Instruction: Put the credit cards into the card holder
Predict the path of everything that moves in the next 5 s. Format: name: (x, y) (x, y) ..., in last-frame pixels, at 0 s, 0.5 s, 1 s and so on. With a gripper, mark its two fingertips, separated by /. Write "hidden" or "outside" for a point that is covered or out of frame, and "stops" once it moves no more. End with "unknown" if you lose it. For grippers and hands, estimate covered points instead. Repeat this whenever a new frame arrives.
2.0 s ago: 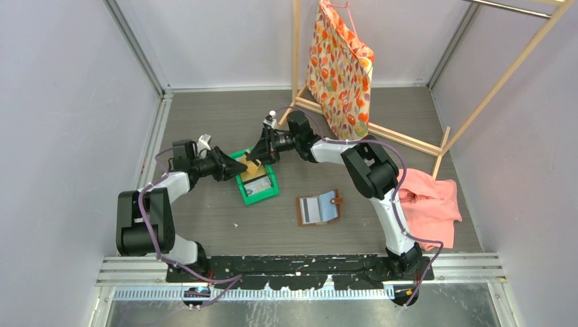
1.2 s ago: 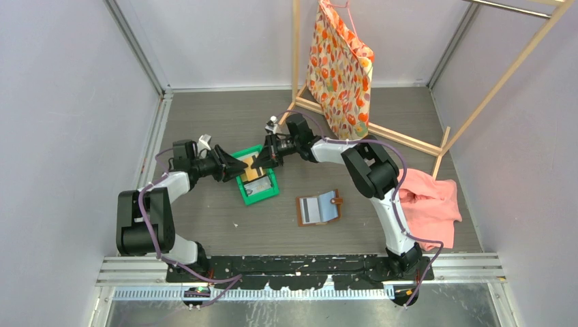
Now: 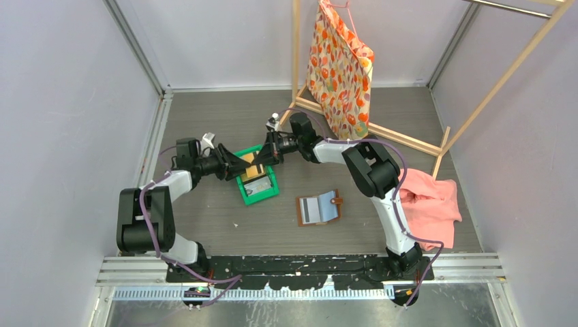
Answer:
gold card with black stripe: (253, 163) (254, 163) (256, 163) (256, 163) (257, 164) (259, 166) (262, 168) stops

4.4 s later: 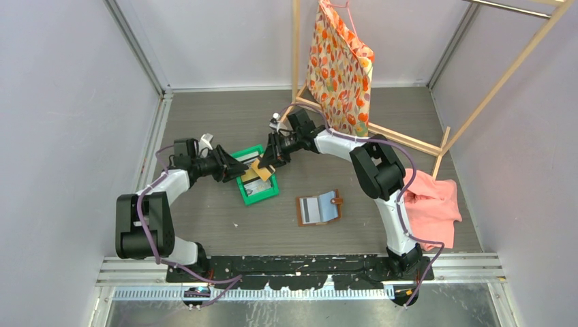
gold card with black stripe: (264, 170) (263, 170) (262, 171) (262, 170) (262, 169) (261, 169) (259, 170) (272, 168) (298, 190) (324, 214) (327, 211)
robot's left gripper: (245, 172)/(248, 167) (245, 172)/(247, 167) (245, 173)/(247, 168) (245, 173)/(247, 168) (245, 173)/(247, 168) (245, 173)/(247, 168) (245, 173)/(247, 168) (243, 165)/(246, 161) (278, 186)/(285, 194) (305, 211)/(313, 211) (307, 211)/(310, 210)
robot's right gripper: (259, 168)/(261, 169) (258, 169)/(261, 170) (258, 169)/(261, 170) (259, 169)/(261, 170) (258, 170)/(261, 170) (259, 169)/(259, 169) (261, 165)/(261, 165) (267, 158)/(267, 158) (316, 179)/(316, 179) (327, 205)/(327, 205) (330, 204)/(330, 204)

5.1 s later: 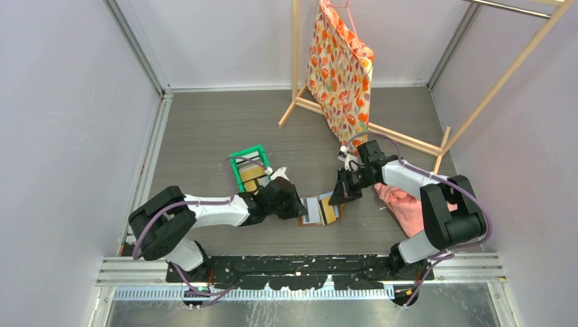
gold card with black stripe: (327, 210) (326, 209) (326, 208) (325, 208) (325, 209) (326, 210) (325, 210) (324, 207) (325, 203) stops
robot's right gripper: (330, 203)/(330, 203) (329, 201)/(329, 201) (329, 200)/(329, 200) (329, 202)/(329, 202) (328, 201)/(328, 201) (330, 204)/(330, 204) (328, 203)/(328, 203) (327, 200)/(327, 200) (327, 197)/(327, 197) (328, 193)/(328, 193) (328, 190)/(328, 190)

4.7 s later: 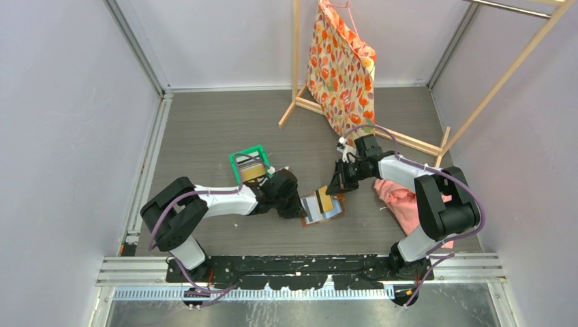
gold card with black stripe: (324, 200) (324, 197) (323, 201) (325, 205) (324, 207) (323, 206) (323, 206) (323, 206) (319, 207) (315, 208) (313, 209)
robot's right gripper: (328, 193)/(328, 193) (328, 190)/(328, 190) (327, 194)/(327, 194) (329, 199)/(329, 199) (328, 201)/(328, 201) (326, 200)/(326, 200) (328, 200)/(328, 200) (328, 200)/(328, 200) (322, 200)/(322, 200) (316, 201)/(316, 201) (312, 202)/(317, 202)

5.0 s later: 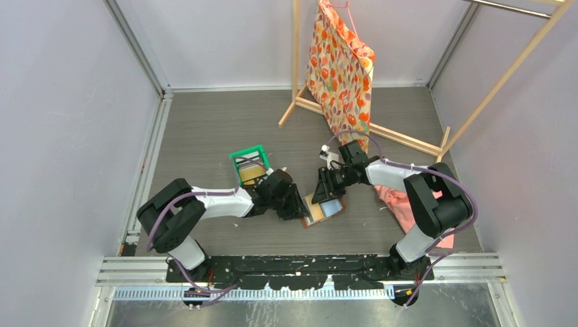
gold credit card: (253, 173) (253, 173) hidden hidden hidden hidden hidden hidden hidden (256, 172) (272, 178)
robot's left gripper: (303, 215)/(308, 213) (301, 208)/(306, 207) (263, 169)/(284, 185) (255, 175)/(267, 197) (253, 183)/(262, 198) (251, 186)/(257, 196) (251, 187)/(255, 193) (251, 186)/(253, 188) (250, 180)/(250, 180) (243, 165)/(243, 165) (259, 183)/(260, 183)
robot's right gripper: (312, 202)/(317, 202) (313, 202)/(320, 199) (323, 195)/(327, 185) (328, 191)/(331, 181) (329, 188)/(333, 178) (330, 187)/(333, 178) (330, 187)/(334, 178) (330, 187)/(333, 178) (330, 186)/(334, 178) (334, 190)/(336, 181) (336, 191)/(338, 182)

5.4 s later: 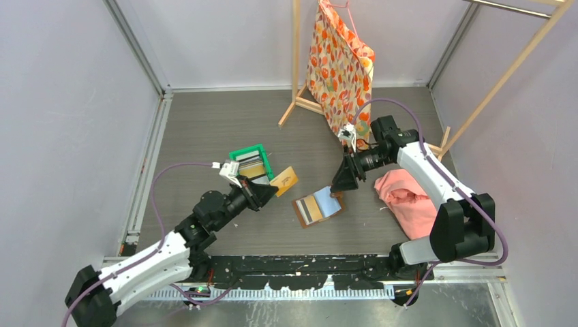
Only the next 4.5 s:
gold credit card: (284, 182) (297, 184) (309, 186) (315, 191) (318, 209) (319, 214) (319, 215) (316, 213) (310, 209) (306, 206)
robot's left gripper: (277, 187)/(277, 187) (297, 190)/(297, 190) (300, 190)/(300, 190) (284, 188)/(294, 195) (295, 196)/(302, 206) (311, 204)/(314, 208) (318, 210)/(318, 210) (308, 209)/(308, 209) (302, 200)/(302, 200) (303, 203)/(303, 203)
robot's right gripper: (331, 189)/(332, 182) (323, 178)/(325, 175) (316, 183)/(316, 183) (321, 190)/(321, 190) (324, 208)/(324, 208) (325, 209)/(325, 209) (325, 209)/(325, 209) (334, 193)/(336, 186) (328, 191)/(333, 187) (329, 194)/(336, 188)

